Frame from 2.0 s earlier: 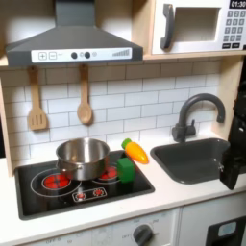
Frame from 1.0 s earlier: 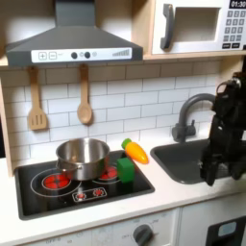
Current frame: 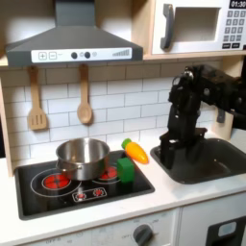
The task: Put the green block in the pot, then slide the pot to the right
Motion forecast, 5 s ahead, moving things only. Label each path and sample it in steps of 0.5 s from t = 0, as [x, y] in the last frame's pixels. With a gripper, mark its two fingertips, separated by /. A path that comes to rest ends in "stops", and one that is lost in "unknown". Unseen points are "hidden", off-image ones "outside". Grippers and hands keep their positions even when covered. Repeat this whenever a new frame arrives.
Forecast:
gripper: [169, 172]/[189, 166] [152, 165]/[172, 159] [139, 161]/[158, 155] [129, 157]/[147, 152] [122, 161]/[140, 155] [118, 163]/[136, 158] [116, 168]/[133, 163] [116, 173]/[134, 168] [116, 177]/[134, 172] [116, 180]/[134, 175] [119, 179]/[128, 176]

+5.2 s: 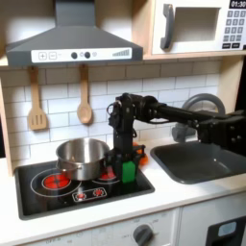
green block: [127, 171] [130, 164] [127, 152] [117, 140] [104, 142] [95, 149] [87, 156] [80, 162] [80, 162] [81, 163] [86, 163]
silver pot: [83, 159] [83, 159] [83, 159] [83, 159] [83, 159] [83, 159] [83, 159] [83, 159] [83, 159] [83, 159] [89, 159]
gripper: [119, 180]/[129, 177] [121, 171]/[131, 168] [119, 159]/[129, 157] [106, 147]/[115, 145] [90, 145]/[99, 142] [77, 143]/[87, 140] [71, 144]/[87, 139] [71, 150]/[89, 145] [72, 154]/[91, 149] [78, 158]/[96, 153] [84, 165]/[103, 160]

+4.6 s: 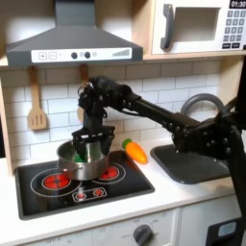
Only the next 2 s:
green block: [81, 163] [88, 163] [96, 163] [105, 164] [111, 164]
silver pot: [84, 159] [91, 159] [99, 160] [108, 160] [113, 160]
gripper: [80, 159]/[99, 154] [86, 165]/[104, 160] [95, 166]/[113, 161] [104, 167]/[122, 162] [110, 169]/[129, 164]

